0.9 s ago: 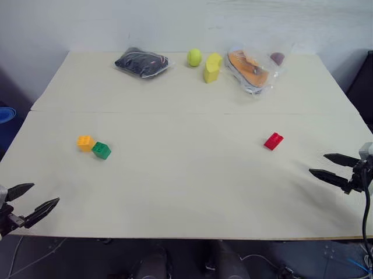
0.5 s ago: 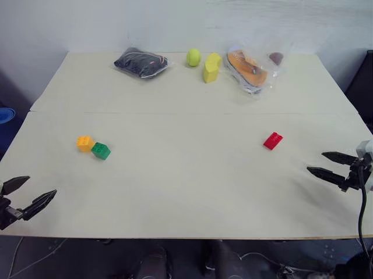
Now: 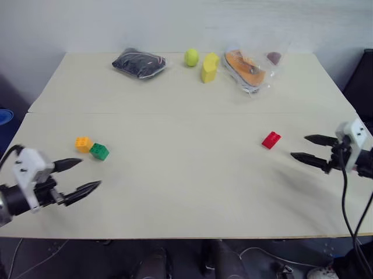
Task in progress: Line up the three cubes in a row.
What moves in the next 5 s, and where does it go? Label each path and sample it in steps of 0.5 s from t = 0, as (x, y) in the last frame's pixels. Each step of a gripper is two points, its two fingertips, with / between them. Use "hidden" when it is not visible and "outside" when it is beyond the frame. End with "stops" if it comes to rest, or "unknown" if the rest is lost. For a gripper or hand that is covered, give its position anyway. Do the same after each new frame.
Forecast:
red toy brick: (273, 141) (271, 139) (263, 145) (235, 180) (230, 188) (228, 192) stops
green toy brick: (100, 151) hidden hidden (100, 151) hidden (100, 151) (100, 151) (101, 150) (107, 153) (132, 167) (164, 185)
left gripper: (83, 160)/(101, 181) (129, 153)/(137, 182) (156, 151)/(159, 184) (157, 169)/(155, 202) (146, 166)/(149, 197) (80, 178)/(102, 194) (80, 156)/(104, 165) (97, 142)/(115, 149) (104, 144)/(117, 150) (138, 158)/(143, 169) (173, 181)/(172, 193)
right gripper: (304, 137)/(290, 153) (284, 134)/(272, 147) (264, 139)/(256, 150) (233, 171)/(232, 188) (225, 173)/(228, 199) (221, 153)/(225, 183) (214, 143)/(220, 175) (213, 139)/(217, 170) (214, 137)/(216, 168) (224, 149)/(227, 180) (238, 170)/(240, 201)

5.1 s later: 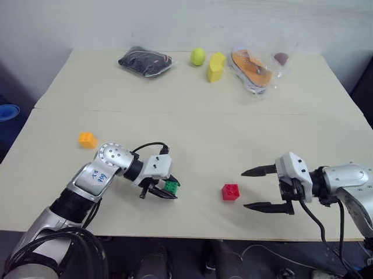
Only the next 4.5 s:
orange toy brick: (85, 141) (85, 141) (85, 141) (85, 141) (85, 141) (83, 140) (110, 162) (130, 180) (127, 184) (125, 185)
left gripper: (180, 185)/(178, 198) (183, 184)/(181, 196) (120, 180)/(129, 196) (60, 180)/(82, 193) (64, 141)/(88, 145) (75, 140)/(91, 142) (110, 159)/(114, 169) (131, 174)/(129, 189) (128, 178)/(126, 192) (98, 171)/(94, 199)
right gripper: (241, 174)/(243, 205) (240, 169)/(241, 200) (233, 159)/(237, 190) (228, 153)/(233, 184) (221, 150)/(227, 182) (219, 148)/(224, 180) (223, 155)/(228, 187) (228, 162)/(233, 195) (230, 160)/(233, 194) (251, 169)/(255, 201)

